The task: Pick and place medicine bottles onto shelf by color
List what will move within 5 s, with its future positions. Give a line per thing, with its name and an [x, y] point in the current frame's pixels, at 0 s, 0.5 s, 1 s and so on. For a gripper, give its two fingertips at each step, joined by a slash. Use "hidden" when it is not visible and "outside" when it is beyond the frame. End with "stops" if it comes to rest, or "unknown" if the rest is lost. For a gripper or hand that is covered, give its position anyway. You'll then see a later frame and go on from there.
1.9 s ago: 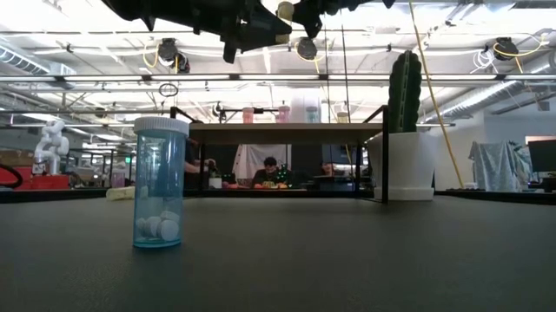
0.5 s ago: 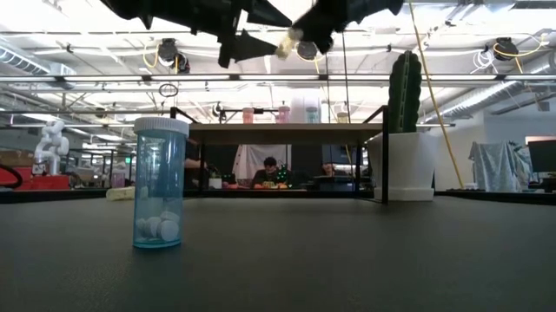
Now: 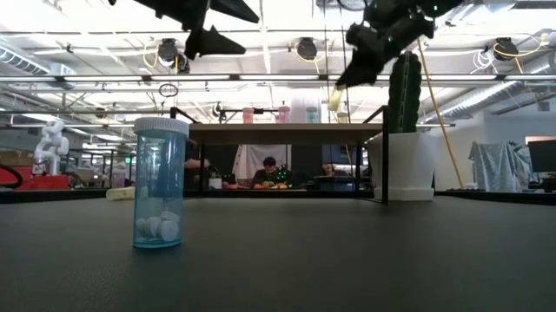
yellow medicine bottle: [336, 97] [342, 111] [344, 116] stops
left gripper: [259, 21]/[246, 51] [258, 26]/[245, 54] [246, 22]/[233, 50] [228, 13]/[213, 42] [210, 3]/[194, 35] [143, 72]/[152, 88] [76, 141]/[111, 140] [56, 157]/[89, 150] [55, 136]/[92, 121] [37, 135]/[74, 112] [28, 167]/[61, 151]
right gripper: [338, 83]/[334, 86] [345, 101]/[341, 101] [349, 100]/[344, 97] [351, 85]/[346, 80] [353, 71]/[347, 64] [346, 43]/[345, 32] [340, 15]/[342, 0] [341, 26]/[341, 8] [369, 50]/[369, 21] [384, 57]/[382, 19] [367, 34]/[368, 8]

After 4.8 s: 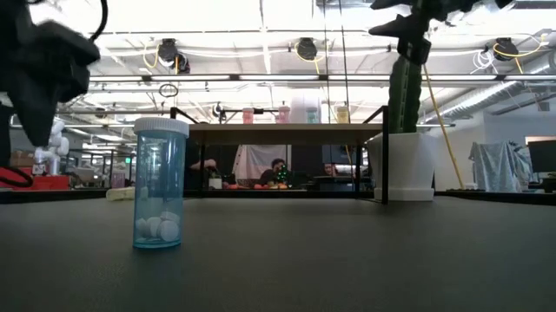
yellow medicine bottle: [122, 193] [122, 193] [122, 193] [122, 193] [122, 193] [117, 193] [107, 192] [101, 185] [111, 153] [126, 101] [152, 10]
purple medicine bottle: [118, 184] [118, 184] [118, 184] [118, 184] [118, 184] hidden hidden hidden [106, 185] stops
left gripper: [4, 168]/[41, 148] [64, 165]/[92, 156] [101, 168]/[123, 168] [103, 181]/[124, 184] [102, 192]/[123, 194] [97, 196]/[117, 198] [91, 195]/[107, 198] [88, 189]/[101, 190] [99, 162]/[110, 155] [116, 106]/[127, 98] [137, 4]/[139, 17]
right gripper: [368, 32]/[370, 7] [364, 36]/[365, 11] [363, 47]/[363, 22] [366, 58]/[365, 36] [365, 59]/[364, 38] [364, 60]/[363, 38] [364, 60]/[361, 39] [361, 53]/[359, 33] [351, 13]/[353, 6] [353, 0]/[356, 0] outside

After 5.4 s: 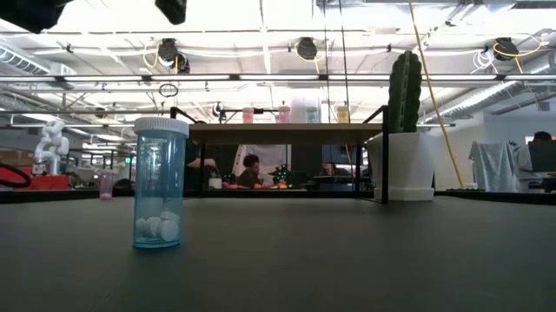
yellow medicine bottle: hidden hidden hidden hidden [270, 0] [268, 1] [267, 3] [267, 6] [292, 35] [323, 70] [349, 101]
left gripper: outside outside outside [278, 0]/[273, 0] [282, 0]/[276, 3] [281, 4]/[277, 9] [281, 8]/[277, 13] [280, 14]/[276, 19] [283, 19]/[276, 38] [286, 23]/[276, 59] [289, 28]/[275, 76]

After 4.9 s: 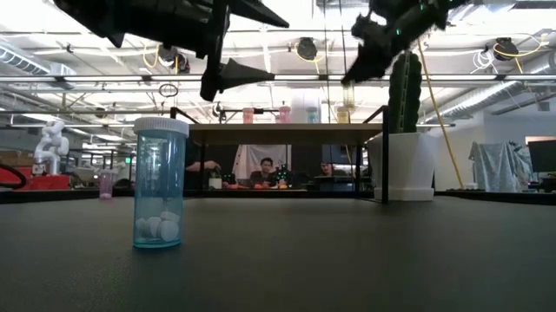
yellow medicine bottle: [348, 98] [349, 112] stops
blue medicine bottle: [160, 182] [160, 182] [160, 182] [160, 182] [160, 182] [160, 182] [160, 182] [160, 182] [181, 134] [216, 64] [241, 43]
left gripper: [289, 26]/[275, 76] [288, 35]/[275, 77] outside outside outside outside outside [108, 258]/[155, 228] [155, 198]/[192, 179] [226, 106]/[246, 105] [264, 54]/[266, 70]
right gripper: [344, 84]/[341, 81] [345, 103]/[341, 100] [347, 73]/[347, 64] [350, 42]/[352, 28] [352, 17]/[356, 0] outside [314, 6]/[321, 0] [313, 5]/[319, 0] [299, 5]/[305, 0] [272, 8]/[277, 0] [237, 20]/[238, 0]

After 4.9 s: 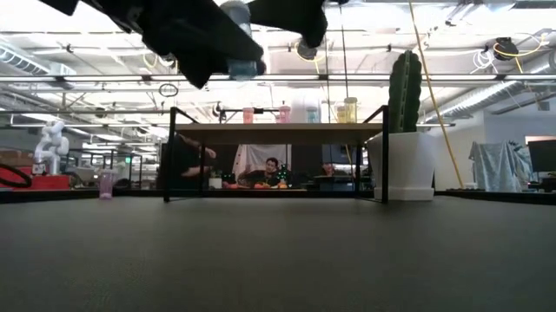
blue medicine bottle: [239, 41] [249, 50] [253, 55] [255, 47] [263, 27] [286, 54] [298, 78] [309, 101] [314, 111] stops
left gripper: [262, 53]/[265, 68] [271, 61]/[271, 76] [275, 67]/[274, 82] [266, 58]/[265, 82] [228, 41]/[232, 82] [229, 65]/[215, 98] [232, 72]/[215, 102] [236, 79]/[215, 107] [237, 78]/[216, 108] [237, 73]/[217, 106] [221, 74]/[200, 109]
right gripper: [235, 16]/[239, 0] [244, 36]/[235, 4] [246, 43]/[238, 22] [247, 35]/[240, 20] [256, 19]/[252, 10] [283, 45]/[278, 39] [294, 68]/[289, 63] [306, 92]/[301, 88] [312, 102]/[305, 98] [316, 103]/[306, 98] [317, 80]/[308, 75]

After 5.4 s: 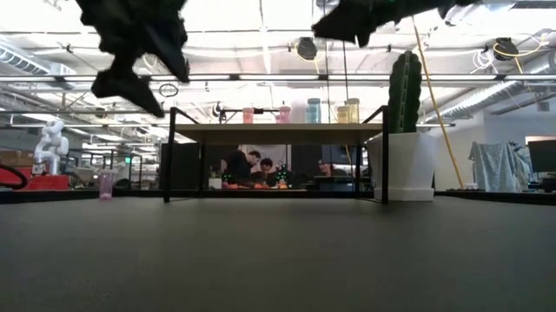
purple medicine bottle: [106, 185] [106, 185] [106, 185] [106, 185] [106, 185] [106, 185] [106, 185] [106, 185] [106, 185] [137, 184] [156, 185]
left gripper: [188, 81]/[163, 117] [22, 101]/[36, 111] outside [31, 131]/[58, 120] [70, 154]/[101, 146] [97, 177]/[132, 172] [84, 195]/[117, 190] [91, 198]/[113, 193] [103, 196]/[112, 192] [124, 186]/[129, 181] [133, 175]/[140, 171]
right gripper: [315, 35]/[312, 28] outside outside outside outside [347, 1]/[349, 0] [331, 6]/[332, 0] [330, 7]/[330, 0] [331, 4]/[331, 0] [329, 10]/[328, 0] [328, 12]/[326, 1]

